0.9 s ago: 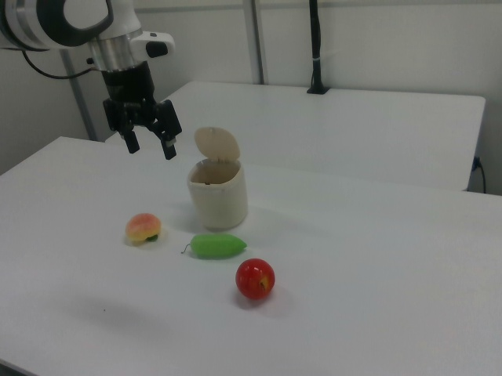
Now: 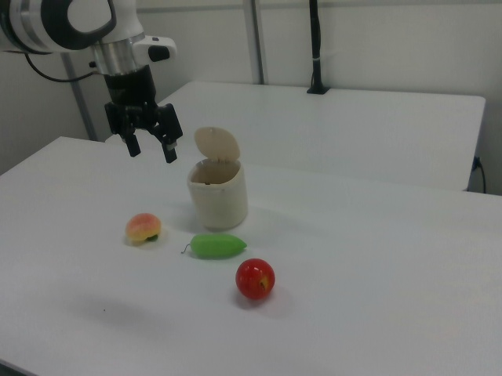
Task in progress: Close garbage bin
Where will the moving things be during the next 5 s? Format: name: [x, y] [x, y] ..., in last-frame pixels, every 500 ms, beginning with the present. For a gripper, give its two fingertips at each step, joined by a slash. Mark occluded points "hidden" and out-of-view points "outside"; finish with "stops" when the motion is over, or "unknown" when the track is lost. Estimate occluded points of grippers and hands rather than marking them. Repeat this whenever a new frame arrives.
cream garbage bin lid: [217, 145] [217, 145] [217, 145] [217, 145] [217, 145] [217, 145] [217, 146] [216, 148] [216, 154] [215, 162] [215, 170]
gripper: [172, 160]/[139, 155] [165, 166]/[150, 164] [166, 163]/[166, 163] [189, 146]/[189, 146] [214, 120]/[214, 120] [222, 111]/[222, 111] [220, 118]/[220, 118] [216, 131]/[216, 131] [208, 155]/[208, 155] [209, 168]/[208, 168] [210, 179]/[209, 179]

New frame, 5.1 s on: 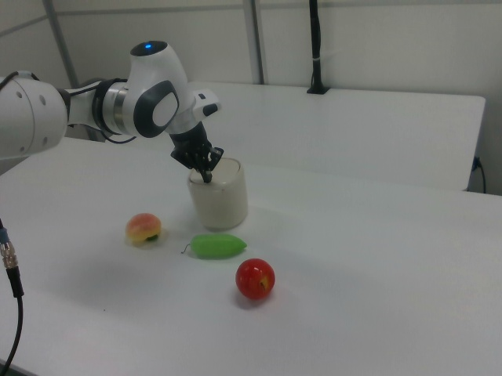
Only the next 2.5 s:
gripper: [210, 179]/[209, 179] [210, 179]/[209, 179] [210, 178]/[210, 178] [197, 167]/[197, 167] [166, 159]/[166, 159] [145, 163]/[144, 163]

